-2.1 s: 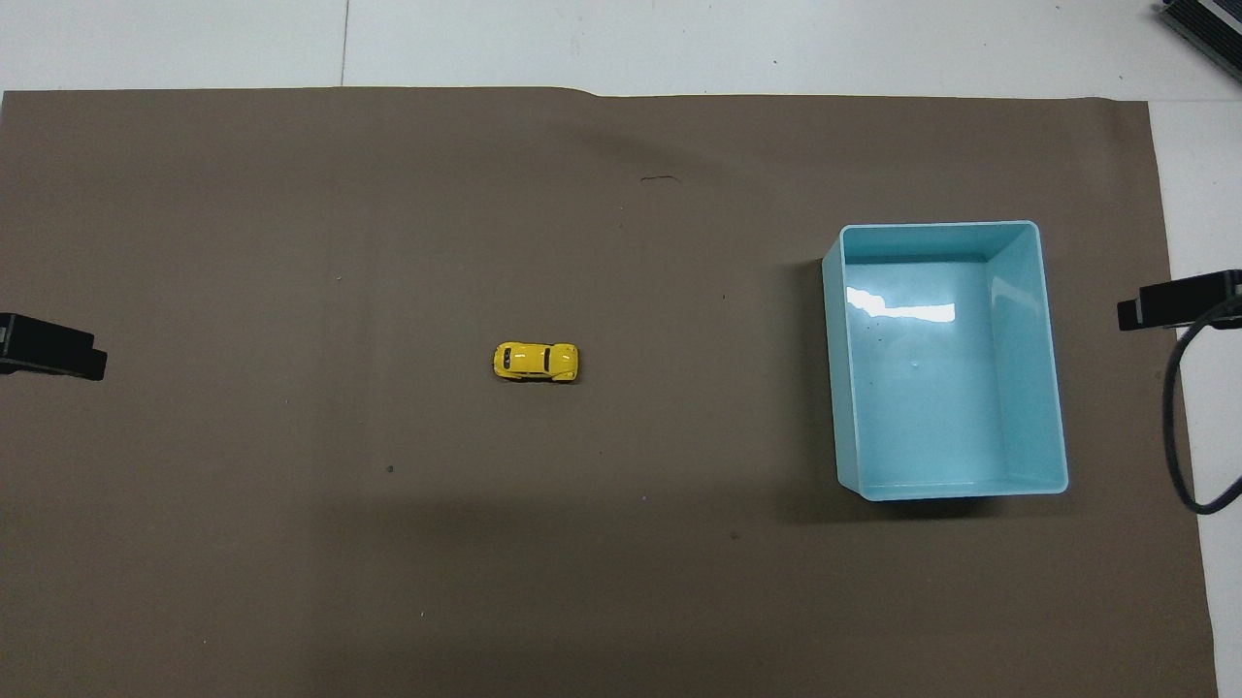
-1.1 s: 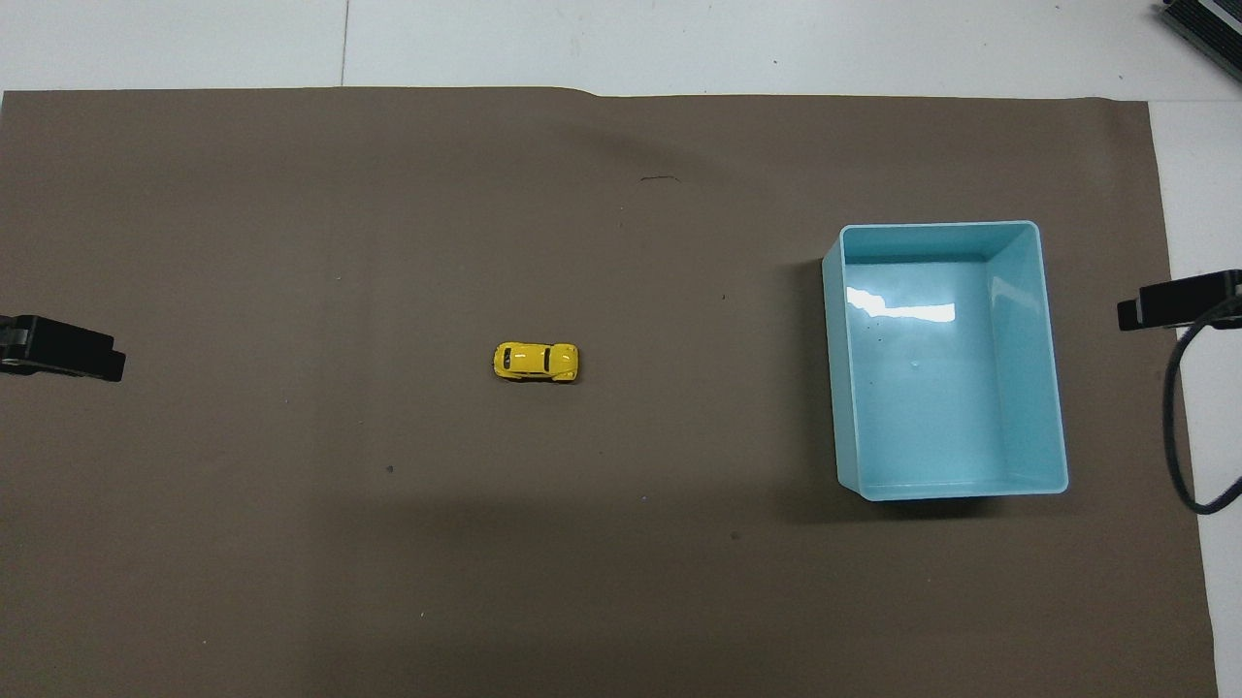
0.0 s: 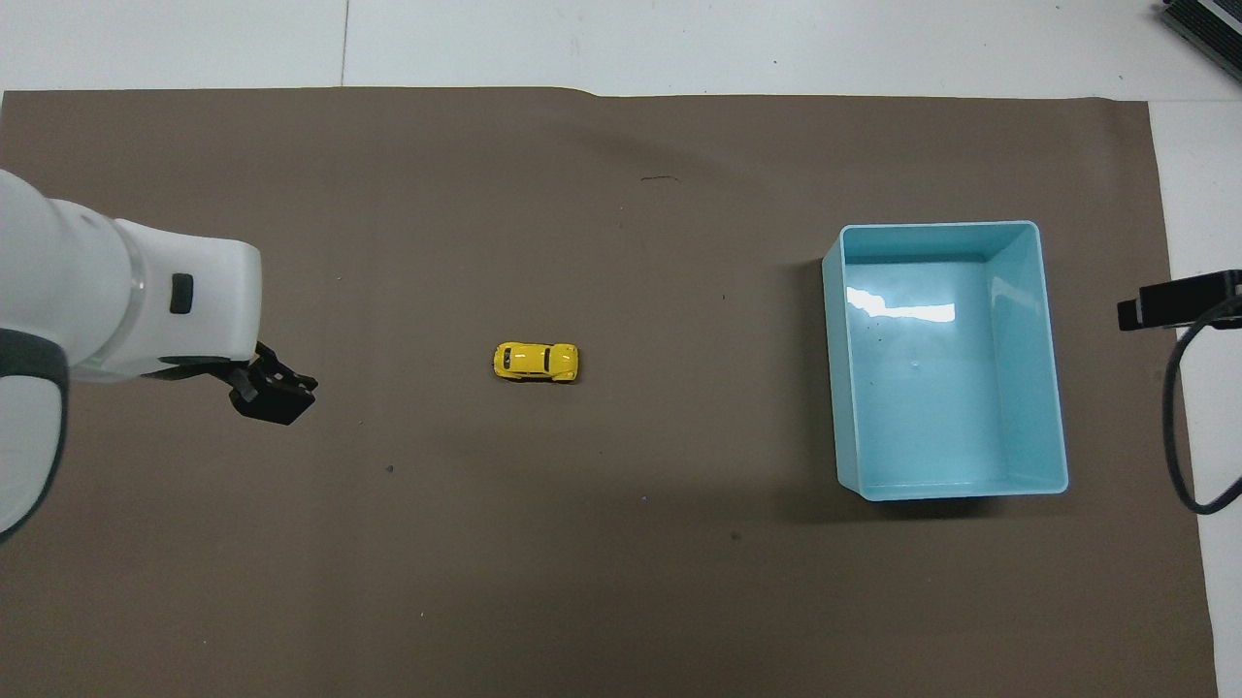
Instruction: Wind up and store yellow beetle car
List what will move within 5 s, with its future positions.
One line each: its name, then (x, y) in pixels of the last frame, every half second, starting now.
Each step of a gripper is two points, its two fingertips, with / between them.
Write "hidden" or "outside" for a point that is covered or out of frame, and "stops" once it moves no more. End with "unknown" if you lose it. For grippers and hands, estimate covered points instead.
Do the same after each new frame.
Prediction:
yellow beetle toy car: (536, 363) (536, 363) (536, 363) (536, 363) (537, 363) (540, 364) hidden hidden hidden hidden (441, 386)
robot's left gripper: (299, 383)/(230, 311) (371, 401)/(337, 317) (449, 393)/(427, 313) (516, 396)/(492, 326) (539, 401)/(517, 335) (555, 401)/(541, 346) (552, 397)/(543, 363) (575, 415)/(566, 381) (561, 413)/(553, 380) (492, 403)/(486, 368) (443, 400)/(439, 366)

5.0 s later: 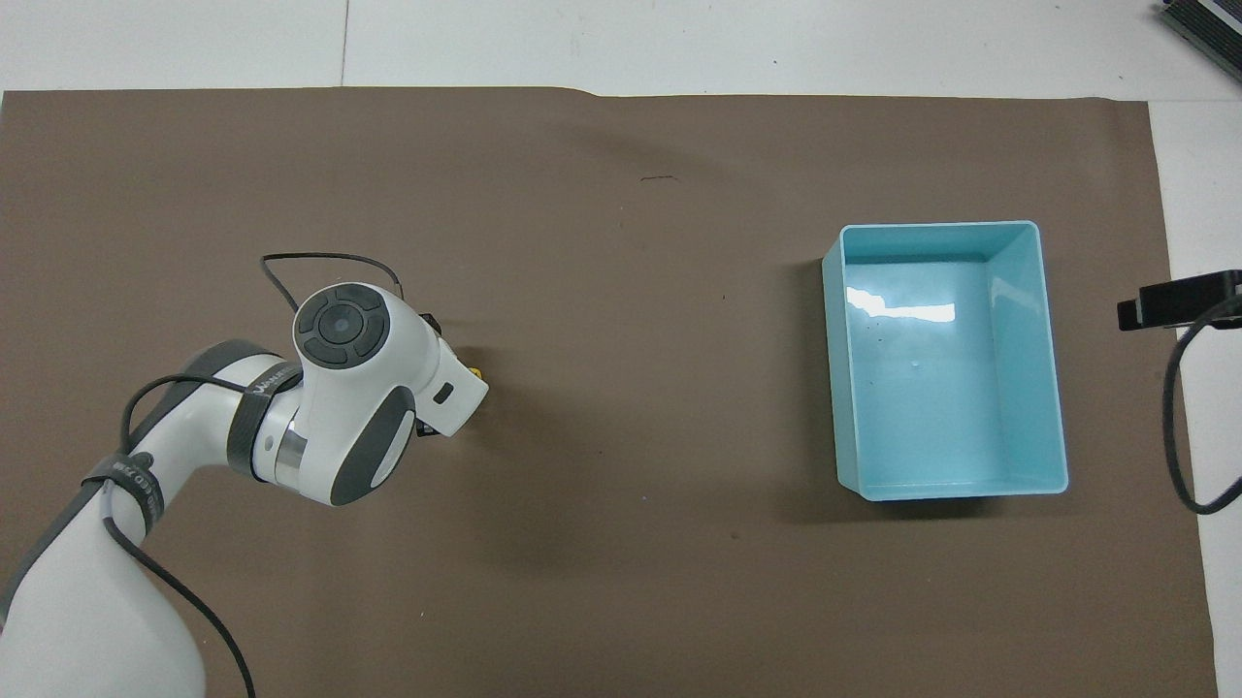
yellow beetle toy car: (441, 386) (492, 390) (685, 392) (770, 392) (789, 392) stops
robot's left gripper: (442, 400)/(439, 366) (428, 386)/(418, 315) (328, 336)/(287, 262) (242, 301)/(159, 256) (186, 290)/(84, 273) (157, 298)/(50, 295) (146, 293)/(37, 297) (130, 319)/(19, 314) (125, 327)/(14, 322) (124, 329)/(12, 324) (131, 328)/(22, 324)
robot's right gripper: (1236, 312)/(1129, 315) (1236, 312)/(1129, 315) outside/(1171, 306) outside/(1193, 371) outside/(1206, 404) (1226, 322)/(1155, 420) (968, 248)/(947, 350) (868, 275)/(856, 361) (802, 309)/(803, 385) (794, 345)/(795, 417) (791, 354)/(794, 421)

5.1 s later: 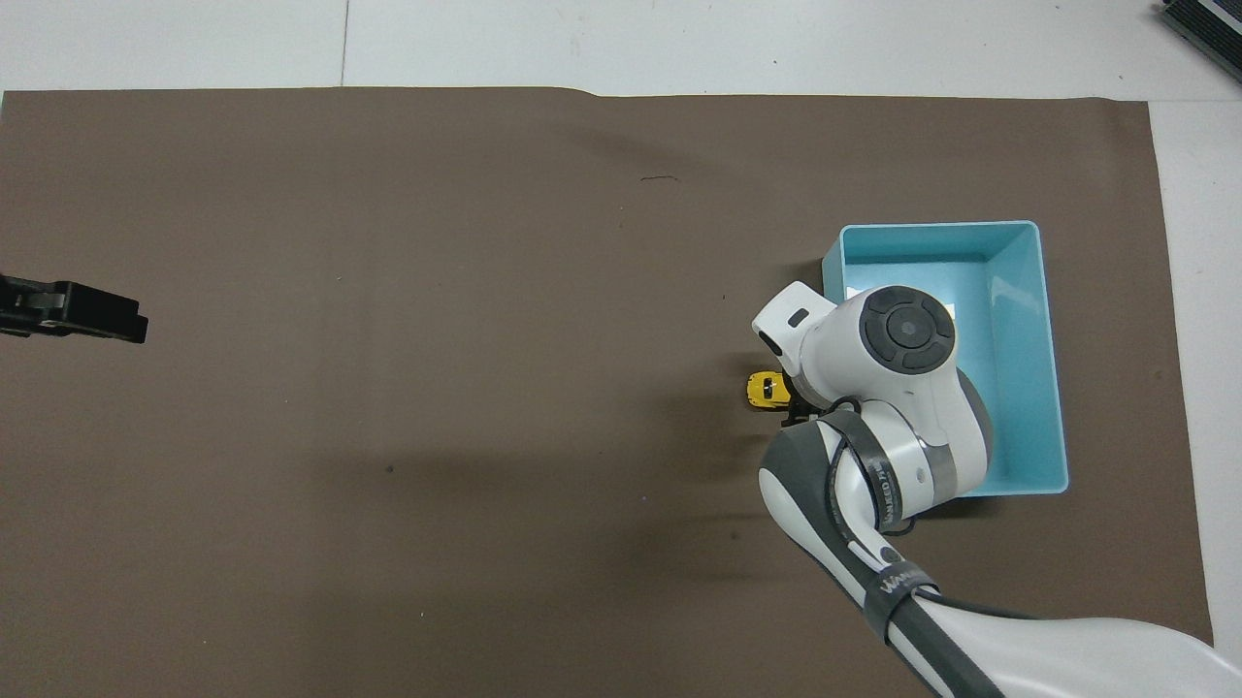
yellow beetle toy car: (790, 392) (790, 392) (789, 386) (793, 348) (837, 345) (908, 373) (933, 415) (932, 409) stops
robot's right gripper: (789, 356)/(791, 420) (783, 370)/(786, 415) (785, 377)/(786, 405) (769, 321)/(767, 353) (846, 319)/(845, 352) (916, 368)/(916, 399) (927, 397)/(927, 427) (946, 393)/(948, 423) (931, 383)/(933, 415) (949, 341)/(953, 412) (1006, 295)/(985, 372)

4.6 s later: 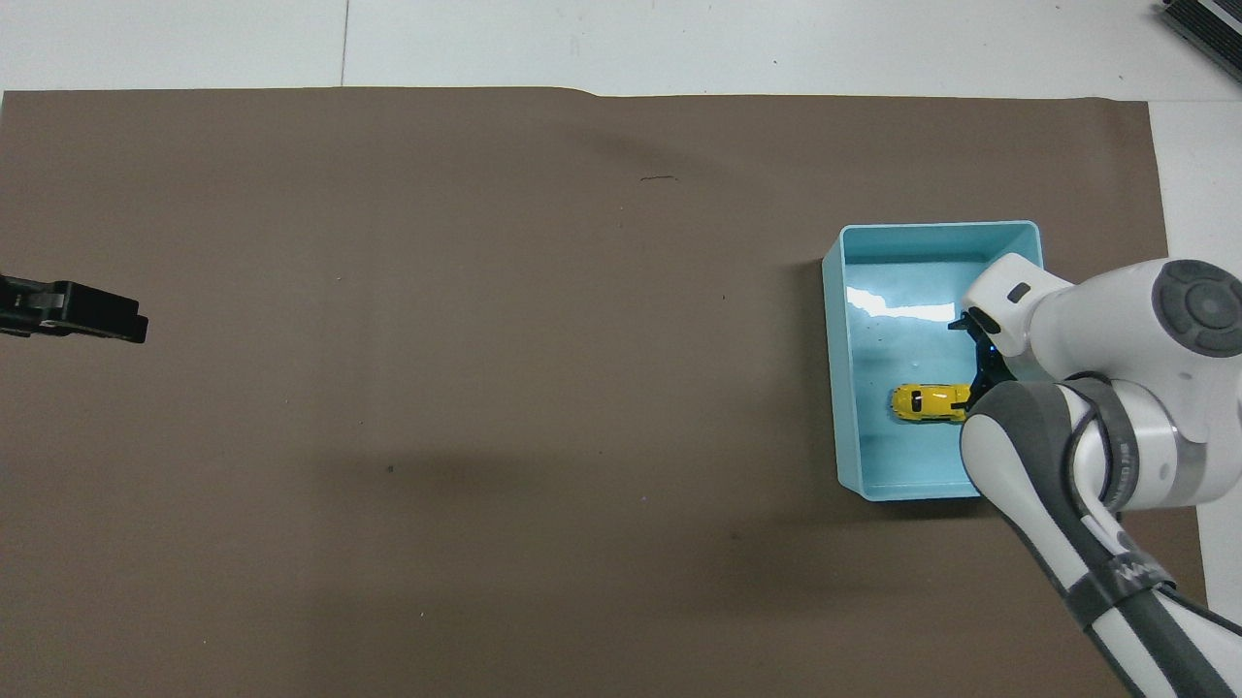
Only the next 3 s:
robot's right gripper: (956, 329)/(960, 402) (1017, 293)/(986, 368) (1054, 334)/(970, 375) (1106, 366)/(1004, 359) (1135, 365)/(1032, 340) (1143, 364)/(1039, 339) (1159, 357)/(1054, 343)

